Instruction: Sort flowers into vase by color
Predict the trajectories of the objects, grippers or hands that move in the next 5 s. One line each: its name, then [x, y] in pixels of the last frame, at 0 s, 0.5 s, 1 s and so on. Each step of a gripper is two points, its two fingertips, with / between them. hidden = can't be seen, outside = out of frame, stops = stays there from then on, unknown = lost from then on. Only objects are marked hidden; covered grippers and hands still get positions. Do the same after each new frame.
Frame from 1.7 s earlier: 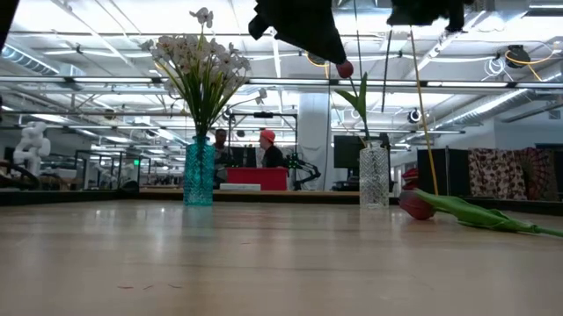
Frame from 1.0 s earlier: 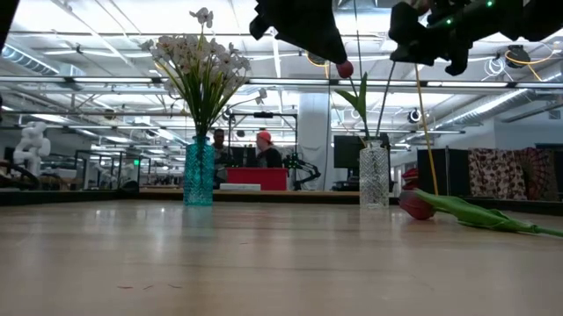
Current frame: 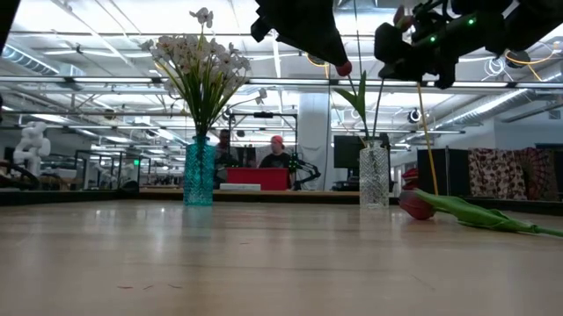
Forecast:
red tulip with open petals: [387, 75] [382, 83] [379, 91] [383, 95] [386, 98] [388, 102] stops
robot's left gripper: [342, 61]/[343, 60] [342, 61]/[343, 60] [341, 61]/[343, 61] [338, 65]/[340, 64] [339, 65]/[340, 65] [337, 67]/[338, 67] [335, 69]/[336, 68] [335, 68]/[336, 68] [336, 68]/[338, 67] [333, 59]/[335, 58] [332, 25]/[334, 23]
robot's right gripper: [379, 75]/[380, 75] [374, 86]/[375, 86] [370, 96]/[371, 96] [370, 105]/[372, 105] [369, 109]/[377, 111] [368, 119]/[386, 121] [372, 114]/[393, 117] [384, 111]/[404, 116] [404, 114]/[421, 123] [429, 110]/[438, 131] [477, 118]/[480, 148]

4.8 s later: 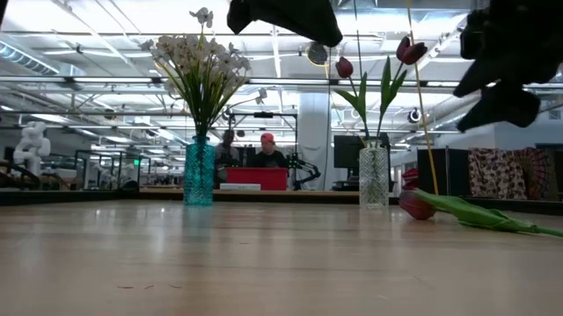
large red tulip: [482, 216] [482, 216] [482, 216] [469, 213] [454, 209] [438, 205] hidden hidden hidden hidden hidden
robot's left gripper: [335, 41]/[337, 39] outside [381, 22]/[384, 19] [388, 17]/[392, 13] [390, 15]/[393, 11] [390, 15]/[393, 11] outside outside outside outside outside
robot's right gripper: [455, 98]/[457, 128] [499, 137]/[500, 169] [527, 198]/[539, 202] [519, 238]/[531, 233] [524, 237]/[527, 235] [506, 218]/[506, 218] [473, 33]/[473, 33] outside outside outside outside

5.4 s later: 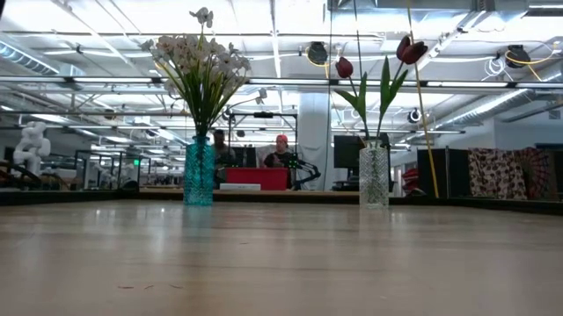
large red tulip: hidden hidden hidden hidden hidden [355, 0] [343, 5] [351, 25] [353, 39] [357, 48] [360, 58]
robot's left gripper: outside outside outside outside outside outside [348, 19]/[348, 19] [356, 44]/[356, 44] [356, 52]/[357, 52] [359, 64]/[359, 64] [362, 78]/[362, 78]
robot's right gripper: outside outside outside outside [476, 30]/[475, 30] [427, 80]/[427, 80] [396, 102]/[396, 102] [401, 114]/[401, 114] stops

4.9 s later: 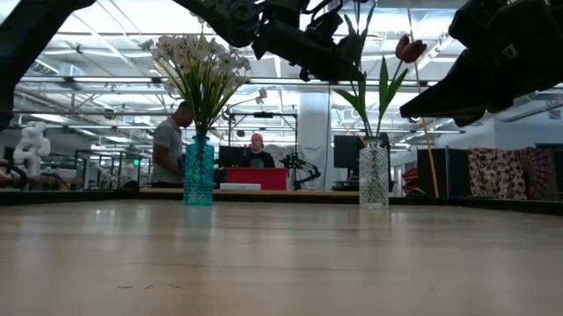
large red tulip: [360, 56] [362, 66] [364, 75] [366, 79] [369, 86] [365, 90] [361, 77] [356, 65] [354, 62] [353, 69] [352, 74]
robot's left gripper: [361, 77]/[362, 77] [366, 90]/[366, 90] [367, 97]/[368, 97] [365, 95]/[373, 94] [360, 109]/[375, 108] [347, 131]/[363, 132] [333, 116]/[350, 116] [332, 102]/[349, 99] [336, 97]/[354, 94] [332, 101]/[347, 99] [324, 110]/[347, 110]

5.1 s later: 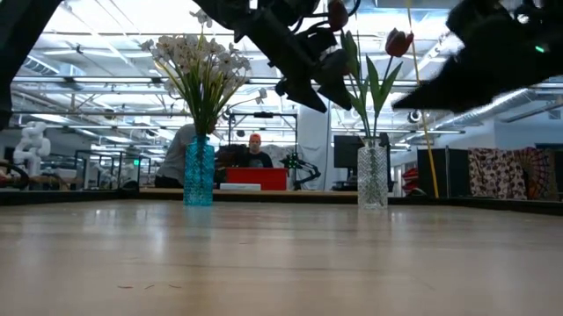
large red tulip: [352, 75] [353, 73] [353, 70] [354, 67] [355, 68] [355, 70] [356, 73] [358, 83] [359, 90] stops
robot's left gripper: [326, 109]/[349, 108] [330, 107]/[354, 103] [332, 105]/[355, 102] [337, 104]/[360, 97] [330, 105]/[353, 100] [319, 97]/[342, 91] [312, 48]/[333, 34] [315, 41]/[335, 25] [312, 44]/[333, 30] [310, 51]/[330, 38] [311, 48]/[330, 35]
robot's right gripper: [393, 111]/[393, 111] [364, 51]/[366, 51] [356, 86]/[365, 81] [352, 87]/[355, 85] [355, 87]/[355, 87] [355, 88]/[355, 88] [357, 93]/[357, 93] [358, 101]/[358, 101] [356, 106]/[363, 105] [353, 106]/[365, 105] [363, 103]/[377, 101]

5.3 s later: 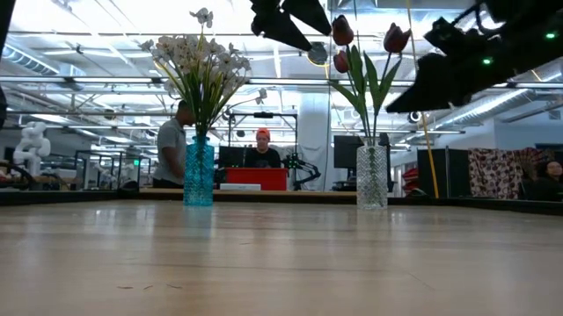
robot's left gripper: [310, 47]/[328, 33] [305, 37]/[323, 17] [296, 78]/[317, 63] [291, 81]/[311, 68] [278, 86]/[292, 82] [273, 35]/[274, 32] [267, 16]/[267, 15] [227, 47]/[227, 46] [196, 62]/[196, 62] [188, 92]/[188, 92] [187, 98]/[187, 97]
robot's right gripper: [385, 110]/[395, 110] [411, 154]/[419, 156] [392, 152]/[393, 152] [379, 173]/[380, 173] [372, 184]/[372, 184] [372, 122]/[372, 122] [425, 66]/[425, 66] [433, 82]/[433, 82] [438, 100]/[438, 100] stops

